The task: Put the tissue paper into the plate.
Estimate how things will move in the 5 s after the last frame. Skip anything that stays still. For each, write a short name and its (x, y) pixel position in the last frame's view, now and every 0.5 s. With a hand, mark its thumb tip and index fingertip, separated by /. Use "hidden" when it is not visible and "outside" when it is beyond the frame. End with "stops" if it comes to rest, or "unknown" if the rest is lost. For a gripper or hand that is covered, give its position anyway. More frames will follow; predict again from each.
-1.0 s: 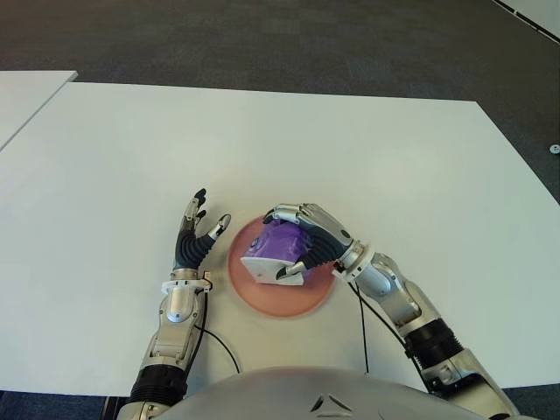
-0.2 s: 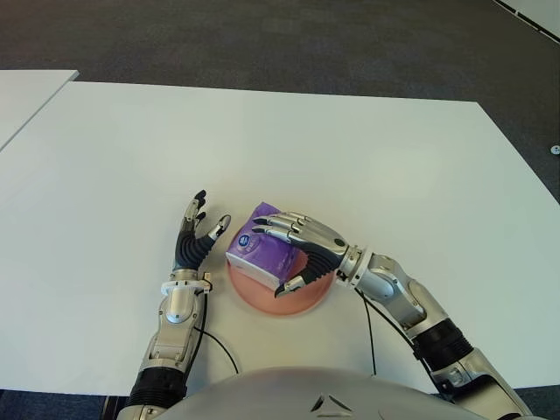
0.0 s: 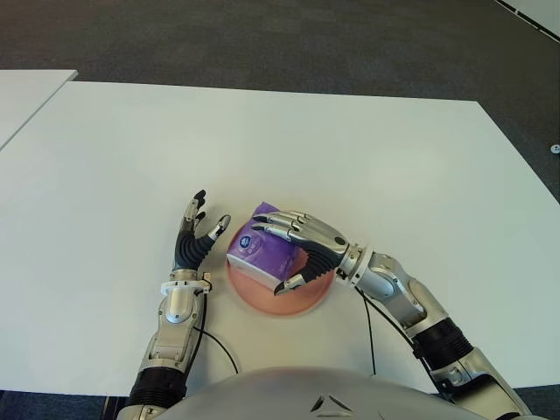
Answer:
left robot hand: (228, 217)/(204, 192) (228, 216)/(203, 191) (227, 214)/(202, 188) (227, 210)/(202, 185) (227, 209)/(202, 183) (226, 209)/(201, 182) stops
right robot hand: (275, 293)/(252, 228) (274, 272)/(255, 203) (286, 246)/(269, 171) (346, 181)/(340, 111) (402, 149)/(415, 80) (404, 162)/(430, 105) (387, 173)/(418, 128) (372, 179)/(400, 143) (356, 185)/(380, 159) (343, 192)/(364, 171) (336, 206)/(353, 181)

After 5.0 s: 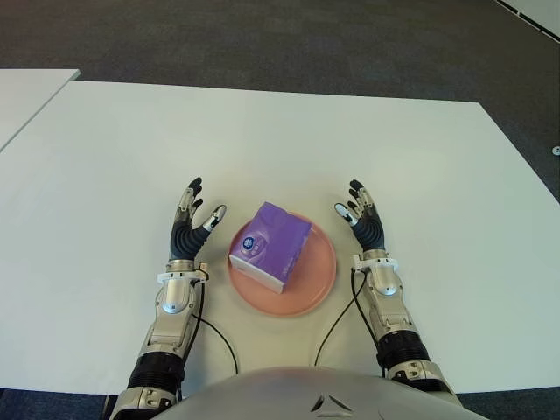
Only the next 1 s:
right robot hand: (336, 206)/(353, 181) (334, 213)/(351, 186) (333, 220)/(351, 192)

